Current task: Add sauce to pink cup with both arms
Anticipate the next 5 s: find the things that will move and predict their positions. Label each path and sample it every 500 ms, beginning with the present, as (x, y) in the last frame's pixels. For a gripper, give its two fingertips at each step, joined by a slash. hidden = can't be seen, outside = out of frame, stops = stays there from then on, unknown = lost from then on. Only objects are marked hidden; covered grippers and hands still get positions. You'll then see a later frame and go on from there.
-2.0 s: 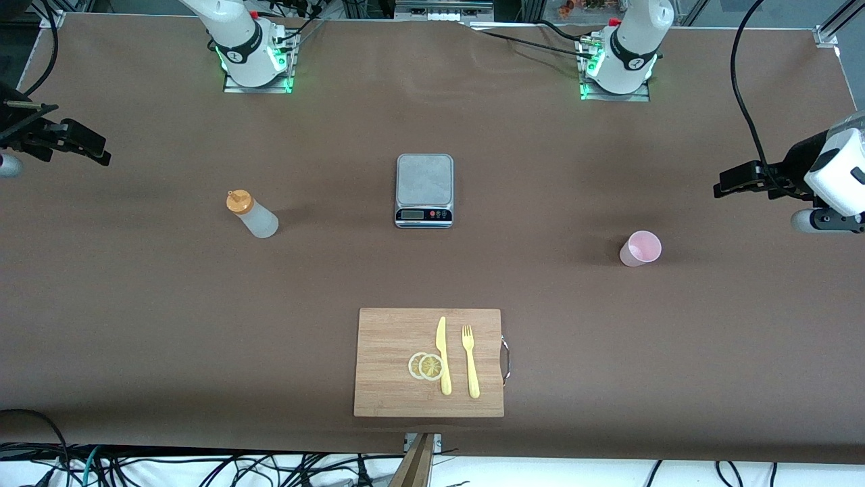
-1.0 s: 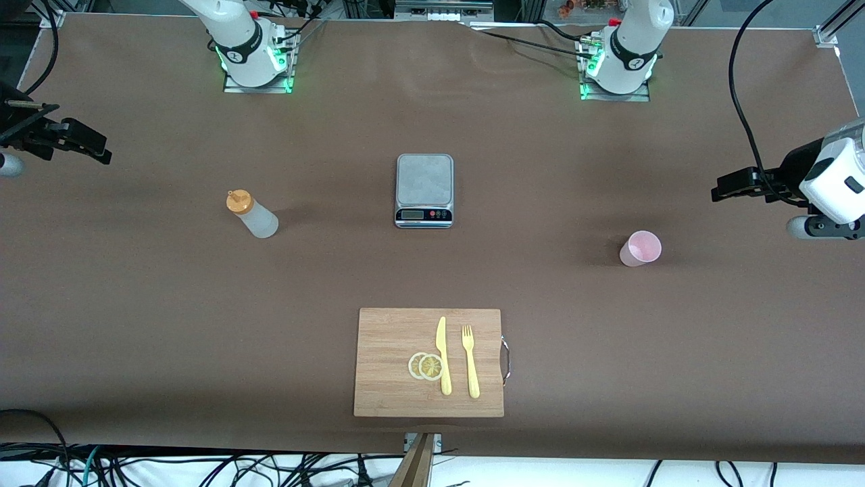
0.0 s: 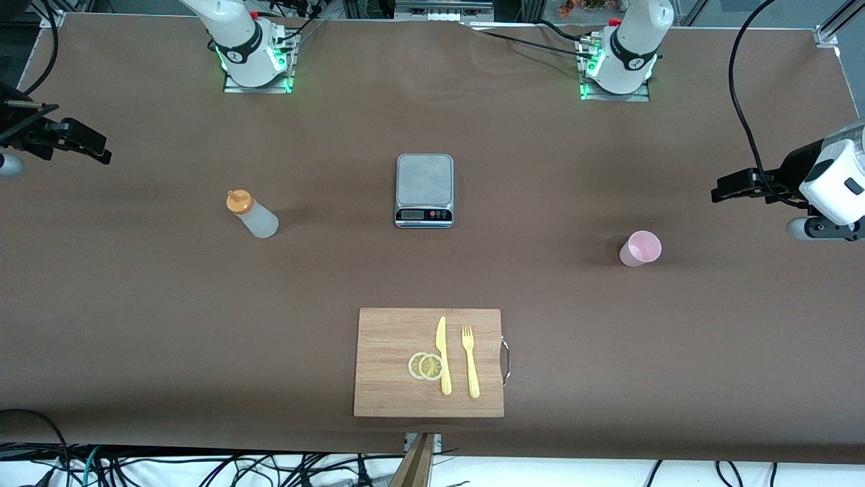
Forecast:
pink cup: (641, 248) (641, 248) (641, 248) (641, 248) (641, 248) (641, 248) (641, 248) (641, 248) (641, 248) (622, 249) (530, 227)
robot's left gripper: (714, 196)/(764, 197) (715, 196)/(764, 197) (714, 197)/(763, 199) (692, 214)/(736, 217) (672, 235)/(711, 238) (655, 241)/(692, 245) (648, 243)/(684, 246) (646, 246)/(679, 249) (653, 248)/(660, 248) (635, 250)/(636, 250) (543, 227)/(545, 227)

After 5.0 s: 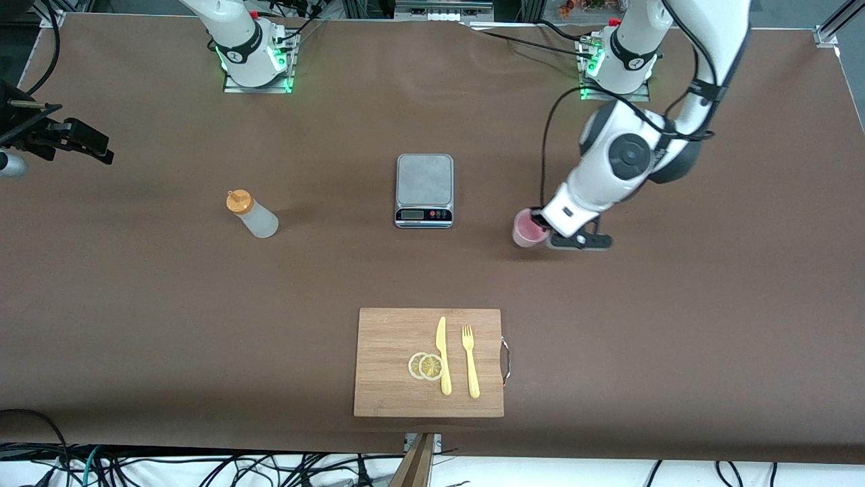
pink cup: (530, 227) (478, 200) (433, 176) (423, 170) stops
robot's left gripper: (543, 227)/(544, 227) (478, 190)/(480, 190) (441, 169)/(443, 169) (433, 166)/(434, 166) (428, 169)/(439, 168) (417, 170)/(453, 166) (461, 194)/(504, 194) (579, 224)/(625, 222) (691, 211)/(742, 209) (727, 195)/(779, 197) (726, 195)/(778, 197)
robot's right gripper: (55, 156)/(108, 159) (54, 156)/(108, 159) (55, 156)/(108, 159) (55, 156)/(109, 160) (60, 157)/(113, 160) (89, 160)/(140, 155) (107, 180)/(142, 150) (142, 208)/(156, 168) (182, 228)/(183, 189) (225, 230)/(220, 194) (257, 227)/(250, 194)

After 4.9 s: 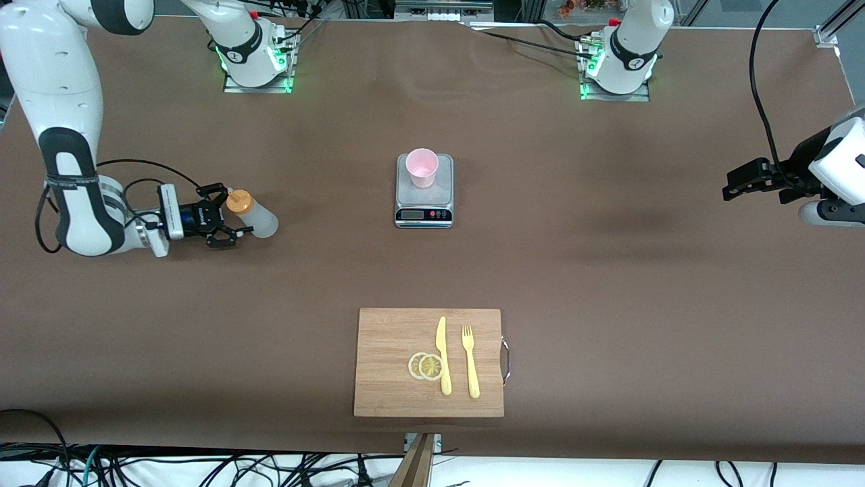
sauce bottle with orange cap: (253, 215) (256, 214) (271, 215) (297, 208) (324, 197) (359, 178) (366, 170) (364, 162) (363, 155) stops
robot's right gripper: (253, 227)/(245, 193) (265, 222)/(261, 205) (279, 215)/(274, 202) (307, 220)/(302, 208) (330, 206)/(325, 193) (359, 190)/(355, 177) (372, 176)/(370, 163) (367, 171)/(367, 159) (366, 165)/(366, 153) stops

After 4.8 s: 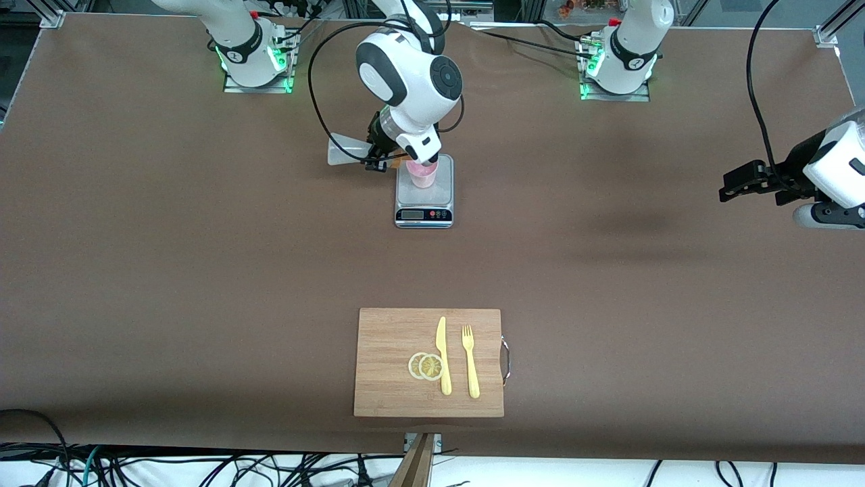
sauce bottle with orange cap: (361, 154) (361, 151) (361, 151) (362, 151) (360, 154) (351, 169) (342, 184) (320, 196) (296, 210) (285, 221) (280, 223)
robot's right gripper: (364, 164)/(365, 152) (365, 162)/(366, 150) (365, 167)/(367, 155) (366, 162)/(368, 149) (366, 162)/(369, 148) (359, 173)/(362, 159) (350, 193)/(350, 179) (327, 202)/(326, 188) (306, 210)/(302, 197) (297, 224)/(293, 213) (288, 229)/(274, 201)

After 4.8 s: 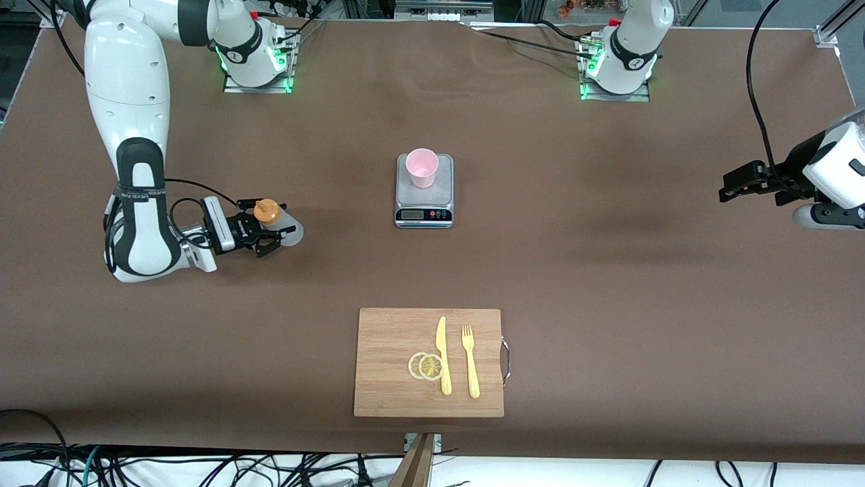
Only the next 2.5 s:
robot's right gripper: (295, 226)/(288, 208) (261, 234)/(245, 201) (205, 236)/(195, 197) (173, 228)/(181, 187) (143, 227)/(178, 196) (128, 196)/(176, 182)

